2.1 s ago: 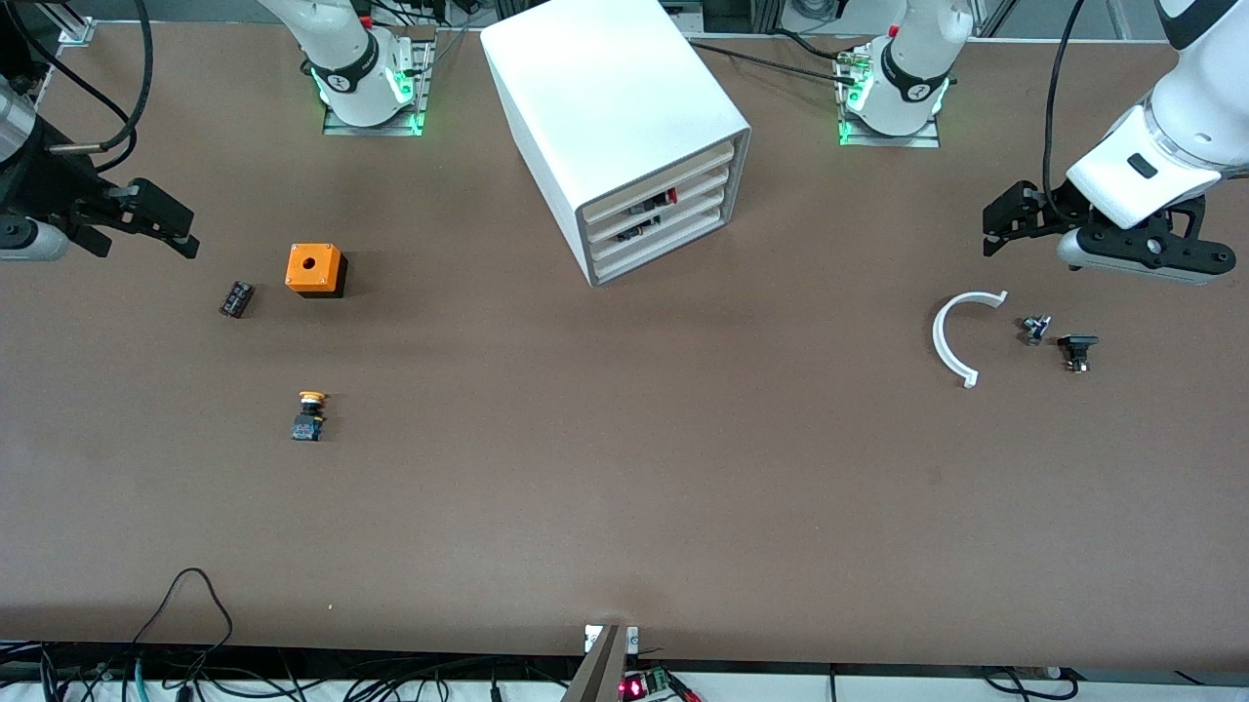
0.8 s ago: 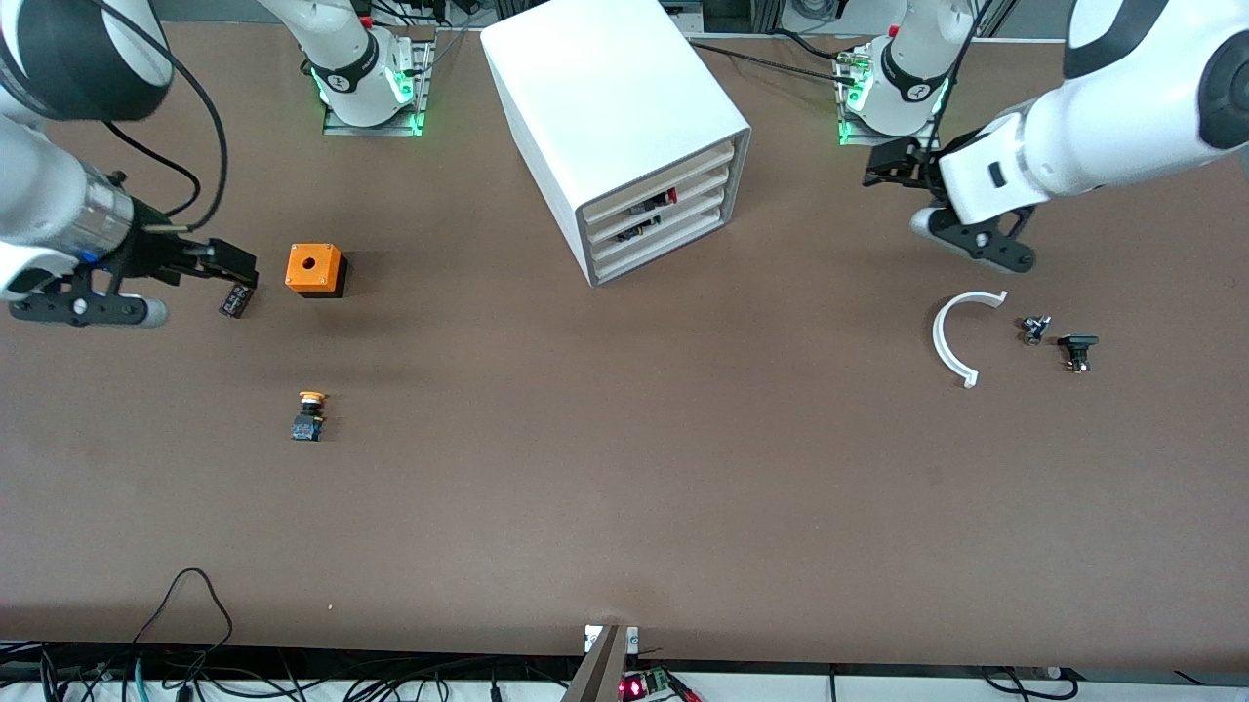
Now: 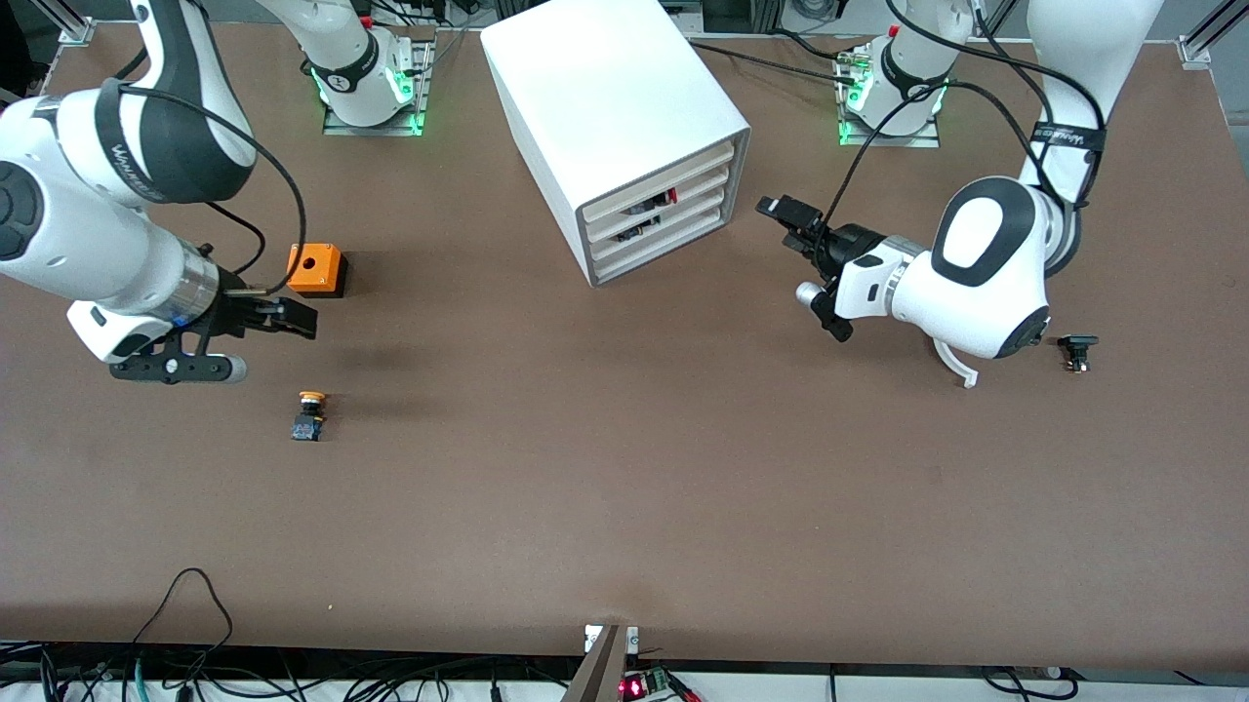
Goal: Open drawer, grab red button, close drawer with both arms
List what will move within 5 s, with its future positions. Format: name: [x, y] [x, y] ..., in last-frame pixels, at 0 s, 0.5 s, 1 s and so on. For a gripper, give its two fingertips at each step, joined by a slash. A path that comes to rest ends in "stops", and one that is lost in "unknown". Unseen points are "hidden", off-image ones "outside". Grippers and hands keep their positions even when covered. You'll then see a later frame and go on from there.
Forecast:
red push button: [654, 201] [654, 201] [654, 201] [654, 201] [654, 201] [655, 202] [674, 227] [700, 272] [709, 297] stops
white drawer: [623, 123] [623, 123] [623, 123] [623, 123] [623, 123] [623, 124] [642, 156] [669, 205] [678, 227] stops
robot's left gripper: [759, 203]/[784, 235] [729, 214]/[736, 241] [724, 193]/[729, 214] [701, 189]/[707, 211] [687, 183]/[693, 200] [688, 188]/[690, 194] [707, 206]/[708, 212] [741, 269]/[742, 275] [748, 289]/[753, 306] [819, 276]/[838, 314] [888, 297]/[934, 330]
robot's right gripper: [244, 331]/[309, 333] [306, 339]/[370, 351] [361, 348]/[421, 371] [398, 357]/[453, 389] [423, 361]/[474, 399] [436, 360]/[484, 401] [483, 351]/[527, 396] [549, 323]/[586, 373] [612, 297]/[640, 349] [661, 294]/[675, 348] [697, 277]/[709, 329]

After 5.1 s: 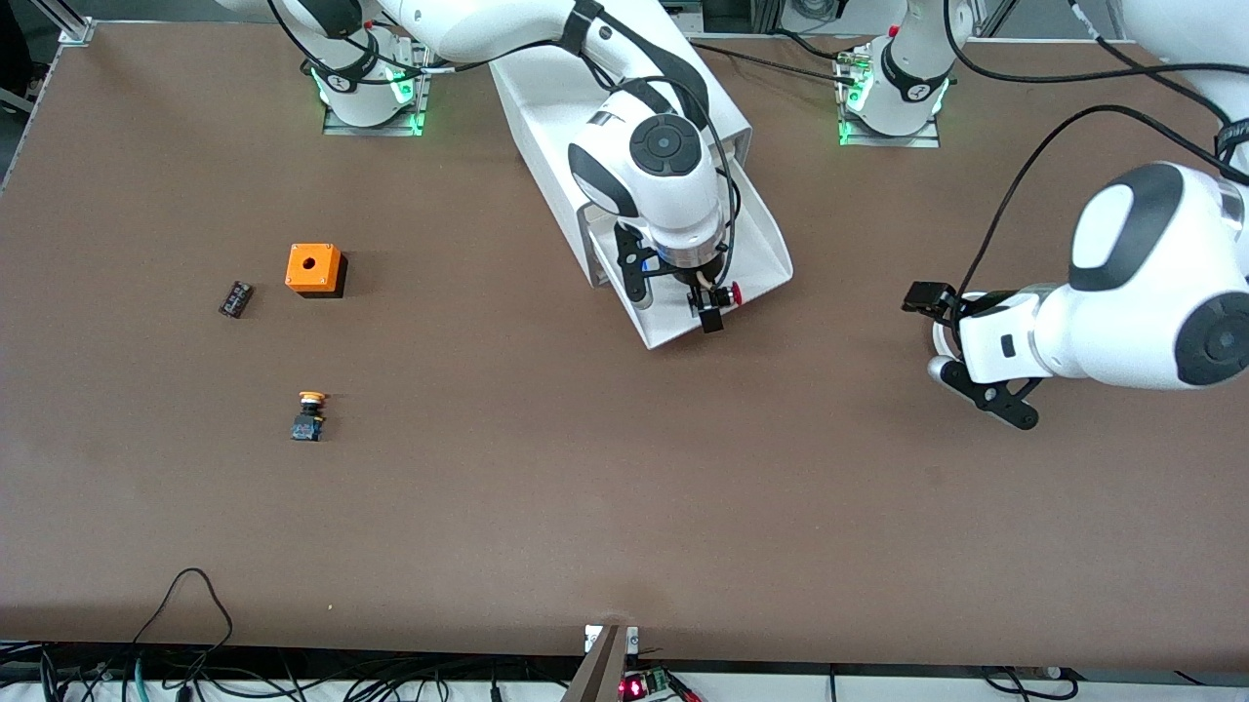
red push button: [714, 298] [713, 299] [696, 302] [679, 305] [601, 330] [490, 368] [396, 405] [363, 419] stops
white drawer: [683, 232] [683, 232] [683, 232] [683, 232] [683, 232] [676, 220] [650, 176] [629, 136] [623, 123] stops
robot's left gripper: [902, 302]/[953, 335] [973, 368]/[1045, 400] [956, 381]/[1030, 394] [901, 391]/[965, 384] [776, 374]/[828, 361] [714, 333]/[763, 318] [679, 281]/[729, 268] [652, 246]/[702, 233] [646, 239]/[695, 227] [684, 272]/[738, 259] [787, 309]/[852, 310]
robot's right gripper: [700, 274]/[712, 325] [701, 273]/[714, 322] [705, 295]/[709, 312] [682, 297]/[691, 315] [592, 338]/[607, 354] [481, 375]/[502, 384] [371, 415]/[392, 418] [350, 429]/[370, 429] stops

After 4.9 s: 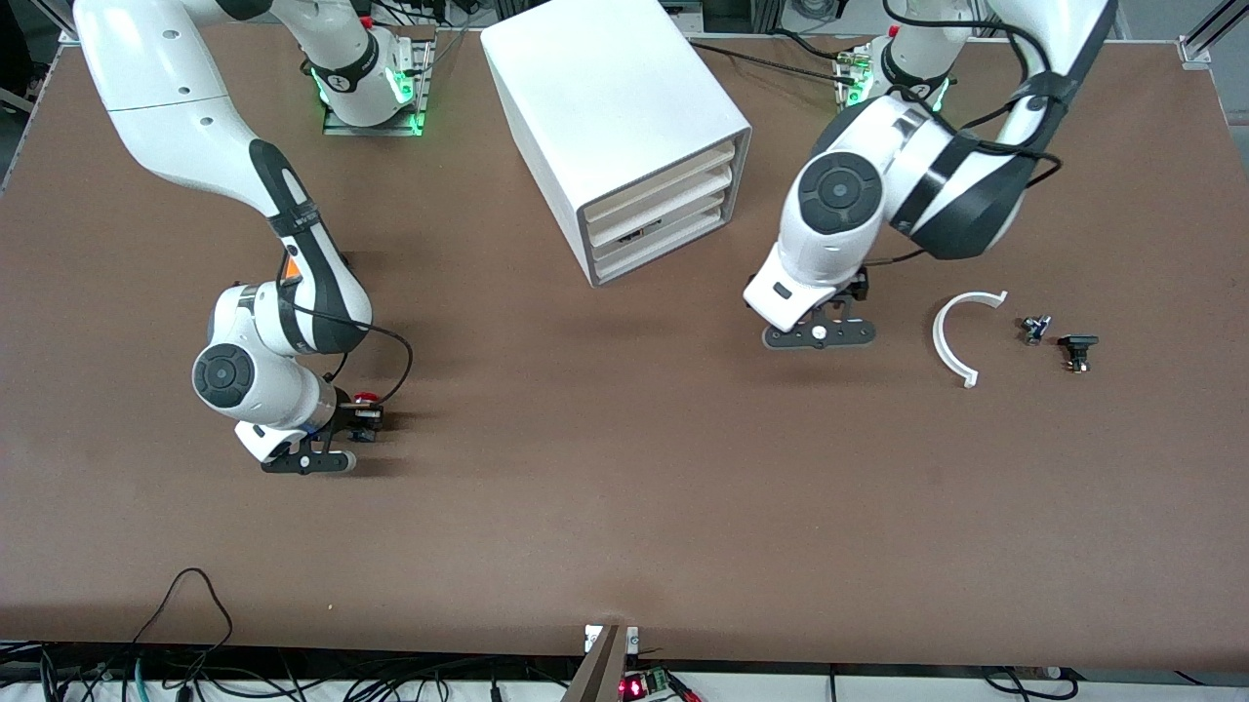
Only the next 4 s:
robot's left gripper: [769, 305]/[832, 302] [892, 331]/[965, 344] [981, 287]/[1059, 301] [979, 261]/[1059, 277] [991, 247]/[1069, 260] [996, 234]/[1076, 248] [981, 234]/[1056, 249] [994, 245]/[1069, 257] [1004, 244]/[1079, 256]
robot's right gripper: [354, 426]/[372, 426] [331, 433]/[367, 433] [266, 416]/[325, 418] [208, 353]/[275, 356] [167, 265]/[240, 270] [133, 243]/[209, 254] [137, 258]/[212, 271] [146, 252]/[221, 259] [138, 252]/[214, 259]

